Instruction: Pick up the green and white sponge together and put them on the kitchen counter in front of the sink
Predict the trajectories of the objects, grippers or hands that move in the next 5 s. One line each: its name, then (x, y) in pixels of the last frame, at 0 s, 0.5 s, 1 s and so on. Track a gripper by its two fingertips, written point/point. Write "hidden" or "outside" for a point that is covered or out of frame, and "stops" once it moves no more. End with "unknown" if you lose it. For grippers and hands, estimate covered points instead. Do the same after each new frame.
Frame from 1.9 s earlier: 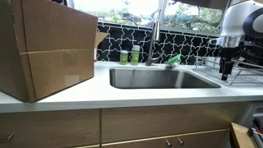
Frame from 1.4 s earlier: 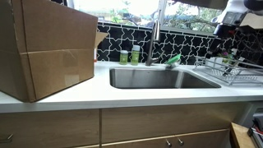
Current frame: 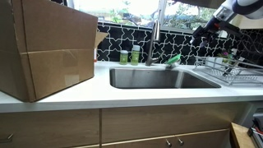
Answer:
green sponge: (174, 59) (174, 59) (174, 59) (174, 59) (174, 59) (174, 59) (174, 59) (174, 59) (174, 59) (174, 56) (178, 51)
white sponge: (173, 63) (173, 63) (173, 63) (173, 63) (173, 63) (173, 63) (173, 63) (173, 63) (173, 62) (174, 59) (177, 53)
gripper: (201, 47)/(191, 44) (196, 51)/(185, 47) (191, 55)/(181, 50) (186, 57)/(178, 52) (185, 60)/(177, 55) (182, 60)/(174, 55) (180, 60)/(174, 57) (178, 59)/(175, 57) (177, 58)/(176, 58) (177, 56)/(176, 55) (180, 49)/(179, 48)

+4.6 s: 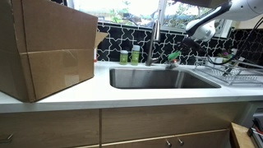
green sponge: (174, 55) (179, 50) (188, 51) (199, 57) (203, 62) (206, 68) (209, 74) (212, 78) (214, 80) (216, 81) (219, 81)
white sponge: (174, 58) (178, 52) (187, 53) (198, 60) (201, 65) (204, 71) (206, 77) (208, 81) (209, 83) (211, 84) (214, 86)
gripper: (177, 54)/(176, 54) (181, 48)/(180, 48) (191, 50)/(189, 49) (201, 56)/(200, 55) (204, 62)/(203, 61) (204, 63)/(203, 62) (207, 71)/(207, 71) (209, 76)/(210, 76) (210, 79)/(212, 79) (213, 78)/(214, 77) (215, 78)/(216, 78)

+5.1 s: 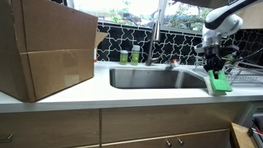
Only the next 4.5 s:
green sponge: (219, 81) (217, 85) (215, 85) stops
gripper: (215, 80)/(216, 79) (211, 84)/(212, 84) (209, 85)/(210, 85) (207, 85)/(211, 84) (205, 83)/(212, 82) (210, 77)/(215, 74) (227, 62)/(226, 57) (234, 52)/(226, 49) (239, 45)/(229, 44) (239, 43)/(228, 43)

